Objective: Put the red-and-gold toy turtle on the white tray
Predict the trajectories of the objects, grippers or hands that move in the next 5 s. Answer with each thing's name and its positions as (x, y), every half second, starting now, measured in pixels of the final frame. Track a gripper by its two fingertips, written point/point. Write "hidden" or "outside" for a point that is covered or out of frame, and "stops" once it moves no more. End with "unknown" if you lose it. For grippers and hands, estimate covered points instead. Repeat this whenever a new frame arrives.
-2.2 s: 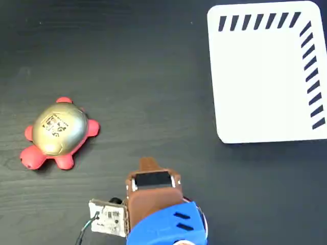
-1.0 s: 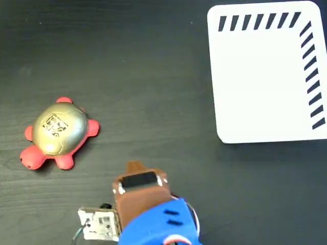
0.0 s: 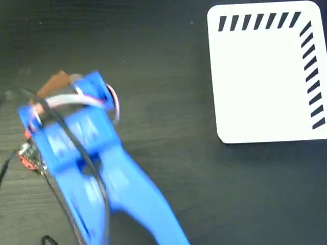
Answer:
red-and-gold toy turtle: (59, 133) (59, 133) (59, 133) (59, 133) (59, 133) (60, 134) (70, 123) (91, 93) (113, 64) (206, 49) (258, 55)
brown robot gripper: (59, 77)/(75, 135) (55, 99)/(73, 149) (55, 102)/(71, 151) (55, 103)/(71, 151) (56, 105)/(72, 151) (57, 109)/(71, 150) (68, 101)/(80, 138) (93, 71)/(102, 111) (118, 41)/(124, 84) (218, 28)/(211, 70) (272, 35)/(259, 75)

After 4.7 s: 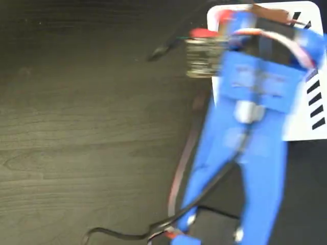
red-and-gold toy turtle: (244, 46) (266, 59) (267, 59) (266, 58) (266, 58) (265, 58) hidden hidden (265, 58) stops
brown robot gripper: (259, 27)/(247, 67) (279, 40)/(265, 78) (280, 36)/(266, 79) (280, 31)/(265, 79) (279, 27)/(265, 80) (277, 37)/(264, 75) (262, 0)/(259, 8) (173, 42)/(174, 53) (128, 98)/(131, 109) (144, 147)/(146, 155) (146, 161)/(147, 168)

